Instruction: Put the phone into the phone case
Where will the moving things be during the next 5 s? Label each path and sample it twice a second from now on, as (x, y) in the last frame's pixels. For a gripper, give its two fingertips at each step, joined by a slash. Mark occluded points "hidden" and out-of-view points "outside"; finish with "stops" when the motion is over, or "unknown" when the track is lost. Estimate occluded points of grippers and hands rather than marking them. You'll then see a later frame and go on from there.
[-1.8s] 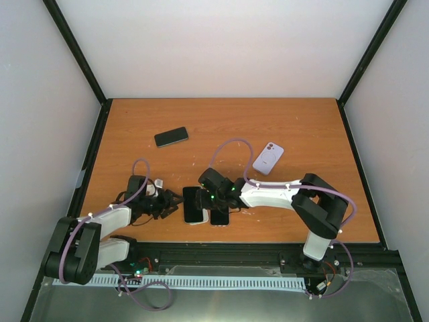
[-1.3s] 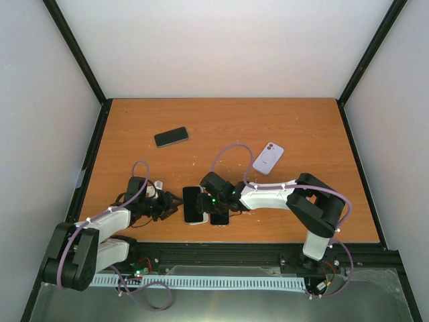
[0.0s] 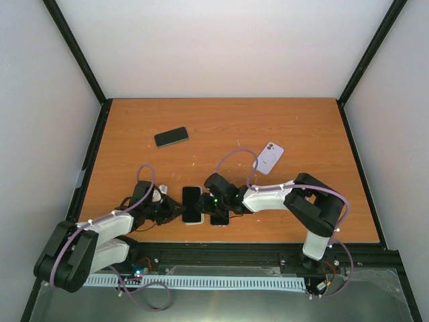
robot's right gripper: (194, 209)/(202, 211) (196, 209)/(203, 211) (197, 209)/(204, 211) (200, 208)/(207, 209) (198, 204)/(204, 206) (196, 203)/(202, 205) (199, 204)/(205, 206) (196, 204)/(203, 206) (195, 202)/(202, 205) (190, 199)/(196, 202) (192, 204)/(195, 205)

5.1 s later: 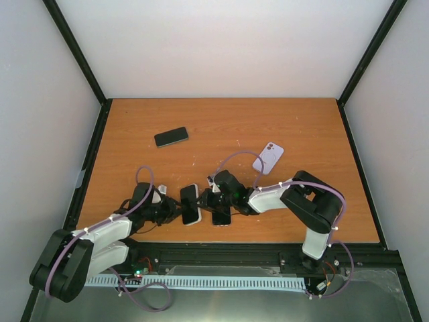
black phone: (190, 204) (194, 201) (195, 200) (196, 202) (197, 203) (199, 203) (200, 203) (200, 202) (200, 190) (200, 180) (199, 174)
pale pink phone case: (191, 204) (194, 202) (196, 201) (196, 202) (197, 203) (199, 203) (200, 203) (200, 202) (200, 190) (200, 180) (199, 174)
robot's left gripper: (183, 211)/(187, 208) (184, 205)/(191, 197) (188, 189)/(189, 187) (187, 187)/(186, 187) (187, 187)/(186, 186) (186, 185)/(185, 184) (186, 184)/(185, 183) (185, 183)/(185, 182) (187, 184)/(188, 182) (190, 188)/(190, 187) (191, 186)/(191, 186)
robot's right gripper: (193, 204)/(195, 205) (198, 204)/(200, 205) (201, 200)/(202, 200) (203, 203)/(203, 203) (204, 203)/(204, 203) (205, 203)/(205, 203) (206, 203)/(206, 203) (207, 202)/(207, 202) (208, 194)/(208, 194) (207, 176)/(207, 176) (206, 175)/(206, 175)

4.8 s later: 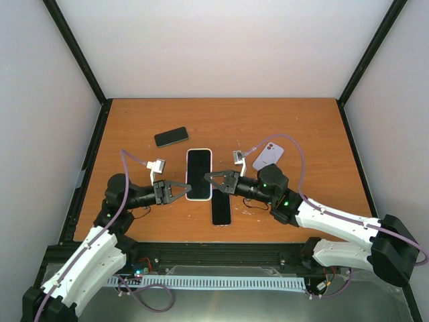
black phone: (199, 174) (200, 174) (203, 176) (221, 169) (226, 157) (223, 158) (226, 160) stops
pale pink phone case: (199, 174) (200, 174) (203, 176) (221, 169) (226, 157) (223, 158) (226, 161) stops
robot's left gripper: (191, 187)/(191, 187) (191, 186)/(191, 186) (191, 187)/(192, 185) (179, 185)/(191, 178) (175, 187)/(189, 180) (173, 188)/(188, 180) (172, 192)/(188, 182) (172, 192)/(188, 183) (169, 191)/(186, 182) (153, 159)/(173, 148) (137, 133)/(156, 124)
robot's right gripper: (205, 176)/(206, 176) (205, 175)/(207, 176) (209, 177)/(210, 178) (234, 174)/(236, 175) (231, 159)/(232, 159) (225, 157)/(228, 159) (229, 157)/(238, 162) (231, 165)/(232, 165) (233, 172)/(234, 172) (238, 161)/(254, 167) (244, 161)/(266, 169)

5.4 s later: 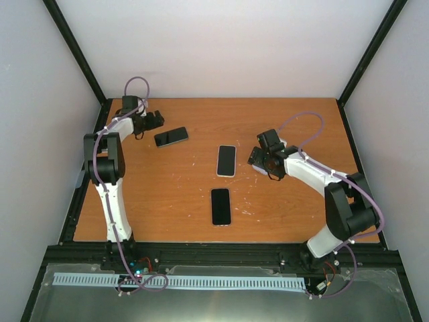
lavender phone case: (268, 158) (268, 158) (268, 158) (269, 159) (273, 166) (250, 189) (229, 193) (206, 198) (203, 183) (204, 177) (202, 176)
dark green-edged phone: (171, 137) (171, 137) (172, 139) (180, 145) stops
robot's left gripper: (145, 127)/(163, 120) (152, 127)/(168, 119) (161, 135)/(177, 127) (170, 148)/(185, 140) (173, 157)/(190, 149) (170, 149)/(190, 143) (169, 145)/(189, 141) (169, 153)/(189, 147) (183, 157)/(192, 152) (191, 166)/(195, 161) (196, 170)/(198, 166)
robot's right gripper: (253, 159)/(275, 169) (255, 155)/(276, 165) (257, 157)/(278, 166) (258, 159)/(276, 166) (260, 172)/(276, 178) (244, 193)/(255, 199) (224, 199)/(233, 204) (203, 203)/(212, 207) (202, 188)/(203, 194) (204, 182)/(203, 188) (201, 182)/(200, 188)

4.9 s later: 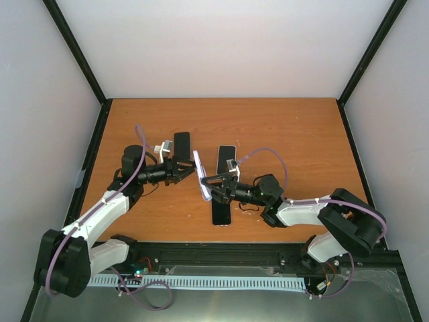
lavender phone case: (202, 176) (200, 175) (193, 185) (188, 196) stops
dark green-edged phone: (182, 146) (182, 146) (182, 146) (182, 146) (182, 146) (182, 146) (182, 146) (181, 147) (179, 148) (177, 156) (177, 161)
robot's left gripper: (194, 170)/(196, 165) (197, 170)/(197, 170) (186, 177)/(186, 177) (176, 190)/(176, 189) (164, 182)/(185, 176) (166, 150)/(188, 143) (168, 146)/(189, 142) (169, 145)/(190, 141) (169, 146)/(186, 144) (168, 155)/(184, 152) (169, 159)/(185, 154)
robot's right gripper: (202, 181)/(201, 187) (204, 184)/(204, 192) (220, 182)/(228, 187) (226, 185)/(239, 190) (229, 186)/(242, 191) (232, 187)/(247, 192) (234, 185)/(249, 190) (234, 185)/(250, 191) (235, 185)/(250, 191) (230, 190)/(246, 195) (223, 191)/(234, 194)

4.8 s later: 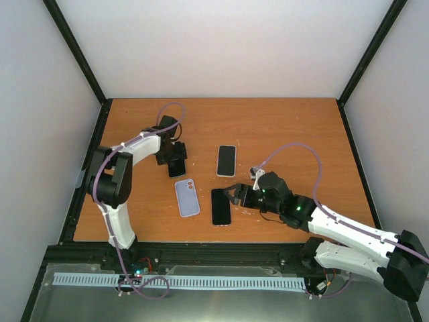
dark green-edged phone: (176, 161) (180, 167) (183, 177) (183, 181) (185, 185) (189, 193) (188, 195) (186, 196) (187, 197) (189, 197) (191, 198)
robot's left gripper: (167, 160)/(183, 156) (174, 167)/(189, 160) (178, 178)/(190, 169) (178, 181)/(190, 173) (176, 183)/(191, 172) (170, 186)/(184, 174) (170, 193)/(184, 182) (174, 192)/(187, 182) (176, 194)/(186, 184) (174, 197)/(183, 189) (180, 197)/(186, 191)
robot's right gripper: (225, 190)/(238, 193) (212, 187)/(221, 189) (193, 188)/(202, 189) (187, 191)/(192, 192) (189, 195)/(190, 195) (194, 205)/(195, 205) (192, 205)/(193, 205) (188, 206)/(189, 206) (190, 207)/(193, 208) (195, 207)/(200, 207) (196, 208)/(200, 209)

